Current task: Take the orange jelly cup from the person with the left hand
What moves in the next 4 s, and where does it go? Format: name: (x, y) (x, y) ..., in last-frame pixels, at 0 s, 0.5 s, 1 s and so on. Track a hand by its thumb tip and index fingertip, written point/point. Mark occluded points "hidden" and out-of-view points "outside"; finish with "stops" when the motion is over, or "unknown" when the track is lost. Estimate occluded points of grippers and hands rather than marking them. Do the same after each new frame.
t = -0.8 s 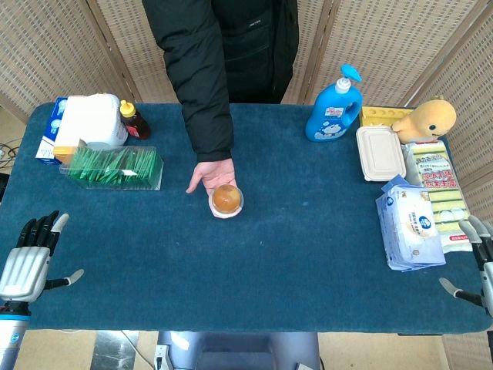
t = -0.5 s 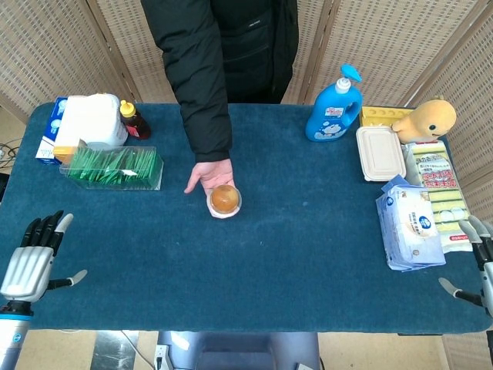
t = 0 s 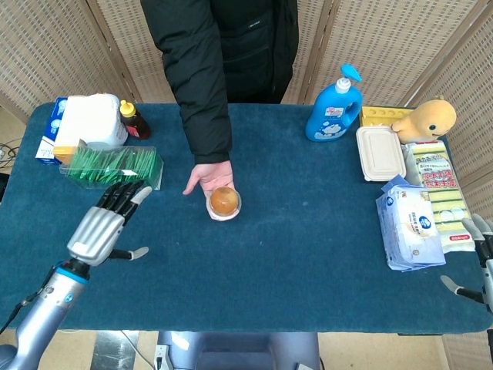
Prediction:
orange jelly cup: (224, 202) (225, 202) (225, 201) (224, 199) (223, 198) (228, 200) (206, 209) (189, 218) (195, 228)
left robot hand: (148, 249)/(151, 188) (202, 235)/(215, 178) (216, 221)/(229, 169) (221, 214)/(233, 169) (223, 212)/(230, 180) (228, 213)/(234, 183) (205, 223)/(211, 190) (187, 233)/(193, 195) (184, 239)/(196, 192)
person's hand: (183, 193)/(213, 218) (185, 194)/(214, 218) (185, 193)/(214, 217) (184, 191)/(214, 215) (183, 190)/(213, 214) (185, 191)/(216, 214) (188, 188)/(224, 208) (190, 185)/(230, 202) (189, 183)/(228, 197)

